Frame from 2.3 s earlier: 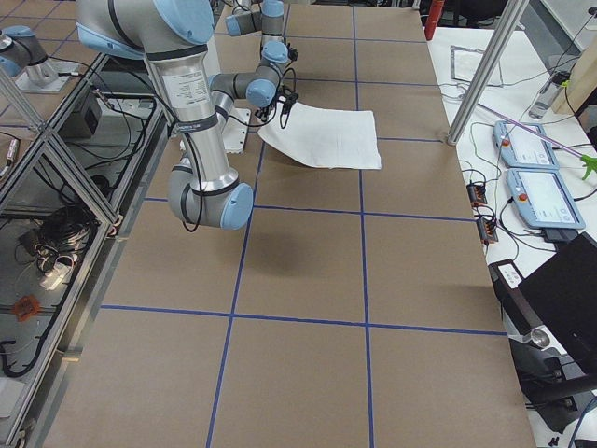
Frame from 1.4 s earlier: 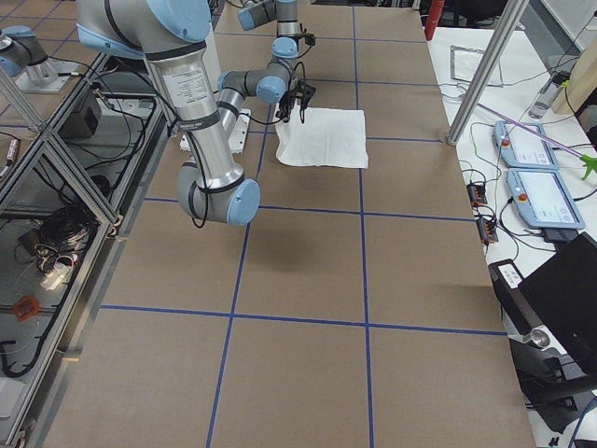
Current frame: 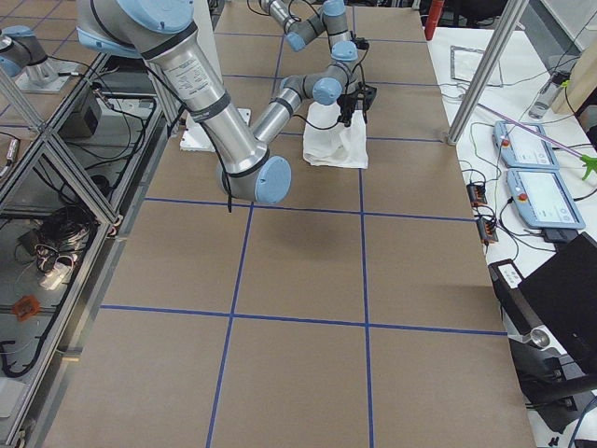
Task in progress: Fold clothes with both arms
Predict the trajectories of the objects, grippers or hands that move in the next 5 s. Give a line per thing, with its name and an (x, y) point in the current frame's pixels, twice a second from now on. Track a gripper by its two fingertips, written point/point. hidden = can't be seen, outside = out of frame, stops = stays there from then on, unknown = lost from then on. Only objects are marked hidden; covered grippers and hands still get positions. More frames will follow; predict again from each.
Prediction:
robot's left gripper: (348, 93)/(349, 93) (356, 99)/(356, 99) (359, 103)/(359, 103) (368, 93)/(372, 94) (369, 82)/(378, 86) (368, 71)/(376, 75) (369, 69)/(376, 73) (368, 69)/(376, 73) (368, 70)/(376, 74) (368, 70)/(376, 74) (369, 63)/(373, 68)
robot's right gripper: (348, 126)/(347, 127) (355, 126)/(355, 127) (356, 130)/(356, 131) (363, 126)/(359, 134) (367, 120)/(360, 136) (347, 118)/(347, 134) (344, 128)/(348, 141) (353, 136)/(359, 148) (361, 142)/(368, 154) (367, 143)/(373, 155) (383, 143)/(389, 158)

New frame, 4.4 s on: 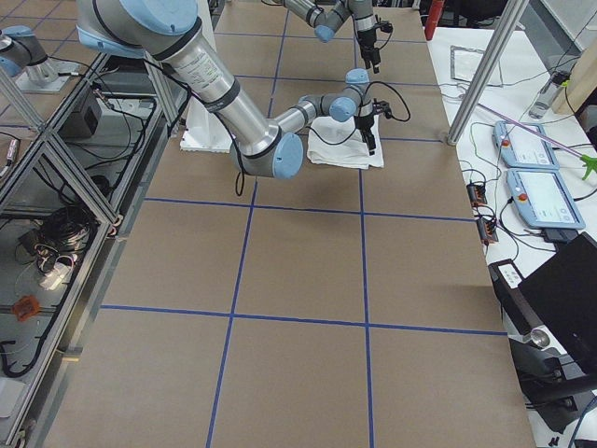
robot's left gripper: (368, 70)/(376, 74) (369, 68)/(375, 72) (368, 40)/(368, 47) (371, 2)/(369, 10) outside/(360, 3) outside/(348, 5) outside/(342, 4) outside/(334, 1) outside/(333, 1) stops
robot's right gripper: (365, 143)/(372, 155) (377, 141)/(384, 154) (399, 164)/(410, 181) (403, 207)/(417, 230) (370, 238)/(380, 263) (360, 247)/(365, 276) (356, 251)/(355, 282) (344, 263)/(342, 294) (332, 271)/(329, 303) stops

